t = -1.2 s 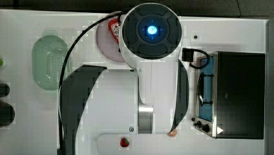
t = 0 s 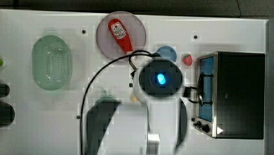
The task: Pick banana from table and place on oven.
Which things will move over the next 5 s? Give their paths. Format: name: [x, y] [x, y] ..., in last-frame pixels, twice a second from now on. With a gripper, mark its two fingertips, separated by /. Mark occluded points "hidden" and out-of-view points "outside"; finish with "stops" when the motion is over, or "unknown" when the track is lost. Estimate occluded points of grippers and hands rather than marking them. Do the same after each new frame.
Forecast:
yellow peeled banana: [140, 94] hidden hidden [140, 94] [140, 94] [141, 94] [147, 87] [158, 76] [201, 76] [241, 91] [241, 105]
gripper: [155, 103]/[139, 82] [150, 103]/[138, 87] [151, 91]/[140, 75] [150, 98]/[140, 83] [145, 98]/[140, 91] [146, 98]/[142, 93] [147, 98]/[143, 92] [160, 88]/[153, 78] [196, 87]/[190, 78] [246, 105]/[240, 98] [263, 113]/[251, 101]

